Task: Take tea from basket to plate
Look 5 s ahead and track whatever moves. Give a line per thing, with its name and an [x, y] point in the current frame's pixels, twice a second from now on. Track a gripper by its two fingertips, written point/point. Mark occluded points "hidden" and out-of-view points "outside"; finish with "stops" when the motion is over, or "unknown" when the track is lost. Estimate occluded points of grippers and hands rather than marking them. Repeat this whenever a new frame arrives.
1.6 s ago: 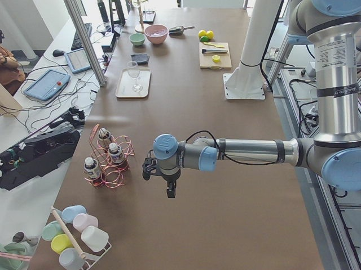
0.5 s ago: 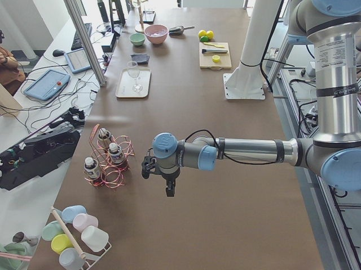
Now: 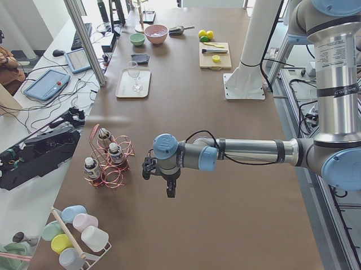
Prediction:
robot's left gripper: [173, 194]/[174, 175] [172, 194]/[174, 175] [170, 193]/[170, 174] [163, 183]/[157, 165] [158, 172]/[144, 160] [142, 153]/[122, 146] [131, 144]/[110, 138] [116, 137]/[95, 132] [110, 134]/[90, 129] [103, 136]/[84, 130] [104, 140]/[85, 135]

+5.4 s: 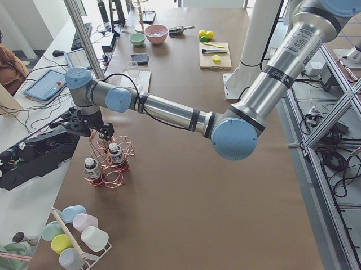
copper wire basket: [109, 160] [109, 160] [110, 159] [112, 157] [120, 149] [142, 126] [166, 105] [193, 88] [184, 80] [182, 78] [182, 77]
tea bottle: [105, 142] [105, 142] [106, 141] [108, 139] [116, 131] [135, 111] [156, 92] [183, 76] [175, 65] stops
tea bottle: [117, 156] [117, 156] [118, 155] [119, 152] [127, 143] [149, 121] [172, 100] [198, 82] [191, 74] stops
tea bottle: [94, 172] [94, 172] [94, 171] [96, 169] [105, 160] [130, 137] [155, 115] [185, 97] [178, 85] [176, 82] [176, 81]
robot's left gripper: [107, 140]/[89, 135] [108, 141]/[92, 137] [104, 142]/[94, 139] [99, 140]/[95, 139] [100, 127]/[96, 126] [128, 101]/[124, 100] [157, 77]/[153, 77] [181, 64]/[178, 64] [192, 53]/[188, 53] stops
robot's right gripper: [174, 3]/outside [171, 2]/outside [167, 4]/[164, 1] [167, 10]/[161, 8] [170, 14]/[161, 12] [169, 14]/[158, 12] [171, 18]/[159, 16] [170, 20]/[158, 16] [168, 23]/[157, 19] [170, 31]/[159, 27] [170, 33]/[159, 29]

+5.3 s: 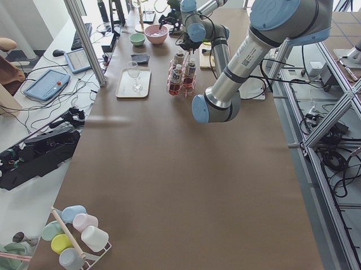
copper wire basket: [182, 76] [183, 77] [185, 77] [187, 76] [188, 76] [188, 76] [188, 76] [189, 76] [191, 76] stops
tea bottle: [190, 73] [191, 73] [192, 72] [194, 71] [195, 70] [195, 71] [195, 71] [195, 71] [196, 71] stops
tea bottle: [175, 80] [179, 82] [181, 82] [181, 82] [181, 82] [181, 82] [181, 82] [182, 81] stops
robot's right gripper: [170, 33]/[159, 29] [171, 34]/[159, 30] [171, 35]/[159, 31] [171, 37]/[159, 34] [172, 39]/[159, 36] [175, 43]/[163, 40] [181, 47]/[169, 46] [184, 48]/[171, 48] [184, 50]/[171, 49] [185, 52]/[173, 52] [185, 54]/[174, 53]

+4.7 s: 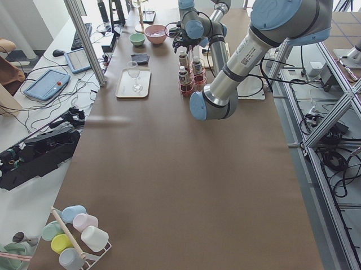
copper wire basket: [192, 76] [192, 76] [192, 76] [192, 75] [191, 74] [189, 74] [185, 77] [180, 81] [174, 86] [154, 106] [134, 125]
tea bottle: [184, 64] [184, 63] [185, 61] [185, 59] [181, 52] [176, 44] [162, 44] [148, 43] [136, 44] [137, 51] [138, 59]
tea bottle: [198, 70] [198, 70] [198, 70] [198, 70] [196, 69] [195, 69] [191, 72] [187, 76] [180, 82] [160, 101] [140, 120]
tea bottle: [184, 81] [184, 81] [184, 81] [184, 80] [182, 79] [181, 78] [176, 83] [171, 88] [164, 94] [143, 115] [121, 136]
robot's left gripper: [192, 51]/[189, 51] [192, 51]/[189, 51] [192, 51]/[189, 51] [192, 50]/[189, 51] [192, 50]/[189, 51] [192, 50]/[189, 51] [193, 50]/[190, 50] [187, 49]/[184, 49] [175, 61]/[172, 62] [152, 86]/[148, 87] [123, 114]/[119, 114]
robot's right gripper: [185, 53]/[174, 53] [184, 54]/[175, 53] [182, 54]/[178, 54] [183, 51]/[179, 51] [180, 44]/[176, 44] [175, 32]/[170, 32] [165, 23]/[161, 23] [144, 26]/[140, 24] [130, 31]/[127, 29] [128, 41]/[125, 39] [131, 47]/[128, 45]

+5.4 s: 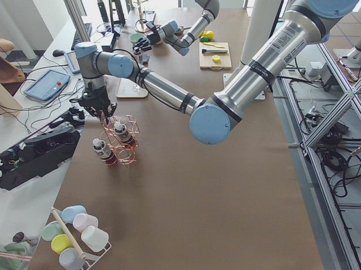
copper wire basket: [118, 141] [113, 149] [107, 157] [102, 164] stops
tea bottle: [125, 135] [120, 143] [115, 151] [110, 159] stops
tea bottle: [104, 152] [98, 161] [92, 171] [86, 179] stops
wooden mug tree: [141, 15] [141, 15] [141, 15] [141, 15] [141, 15] [141, 15] [143, 14] [147, 14] [152, 13] [155, 13] [156, 12]
robot's left gripper: [105, 126]/[101, 126] [95, 135]/[90, 135] [88, 142]/[83, 142] [90, 152]/[78, 151] [94, 151]/[72, 149] [99, 141]/[76, 139] [136, 143]/[117, 136] [164, 152]/[151, 140] [179, 170]/[170, 154] [173, 176]/[167, 159] [171, 176]/[167, 158]
robot's right gripper: [135, 52]/[132, 49] [135, 52]/[133, 50] [137, 51]/[131, 45] [133, 41]/[125, 35] [137, 36]/[130, 32] [139, 38]/[133, 34] [141, 28]/[136, 24] [150, 18]/[147, 14] [163, 12]/[162, 9] stops

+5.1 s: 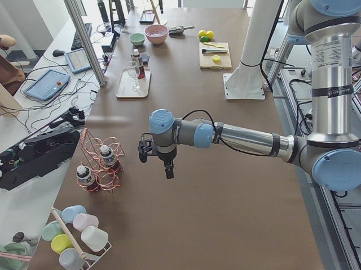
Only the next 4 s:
robot's left gripper: [171, 176]/[168, 158] [168, 179]/[171, 161] [173, 183]/[175, 165] [183, 195]/[183, 176] [184, 199]/[183, 179] [183, 198]/[182, 179] [179, 196]/[179, 176] [173, 191]/[174, 172] [172, 194]/[173, 174]
robot's right gripper: [161, 14]/[161, 9] [161, 14]/[160, 9] [159, 15]/[159, 11] [159, 17]/[159, 12] [158, 17]/[158, 12] [164, 17]/[164, 12] [176, 14]/[177, 9] [178, 9]/[177, 4] [177, 7]/[177, 2]

